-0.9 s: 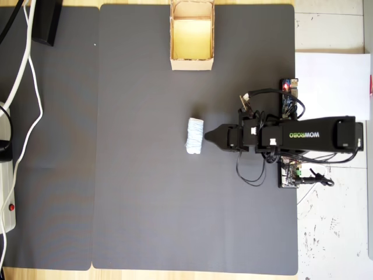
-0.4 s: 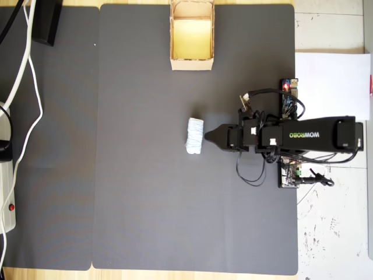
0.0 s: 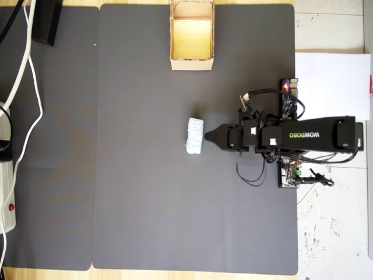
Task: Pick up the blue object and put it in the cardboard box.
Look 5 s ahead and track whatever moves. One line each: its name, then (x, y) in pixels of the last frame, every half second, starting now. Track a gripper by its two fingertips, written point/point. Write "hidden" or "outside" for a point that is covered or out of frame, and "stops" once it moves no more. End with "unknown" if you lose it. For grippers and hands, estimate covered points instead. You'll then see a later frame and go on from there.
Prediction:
black robot gripper: (205, 136)/(207, 137) (205, 136)/(207, 137) (205, 136)/(207, 137) (205, 136)/(207, 137) (205, 136)/(207, 137) (204, 136)/(211, 137) (201, 136)/(217, 137) (196, 135)/(213, 137) (187, 134)/(205, 136) (185, 134)/(202, 136) (186, 135)/(200, 136)

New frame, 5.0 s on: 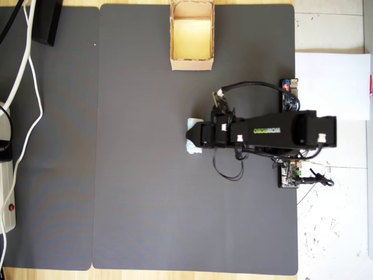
light blue spool of string: (195, 136) (210, 134) (201, 110) (192, 68) (190, 48) (188, 27) (187, 24) stops
black robot gripper: (186, 135)/(200, 136) (202, 133)/(214, 135) (195, 105)/(205, 116) (188, 58)/(195, 78) (189, 37)/(194, 60) (190, 16)/(193, 42) (184, 44)/(188, 67) (184, 96)/(191, 111) (194, 133)/(199, 138) (201, 139)/(204, 141) (205, 139)/(206, 141)

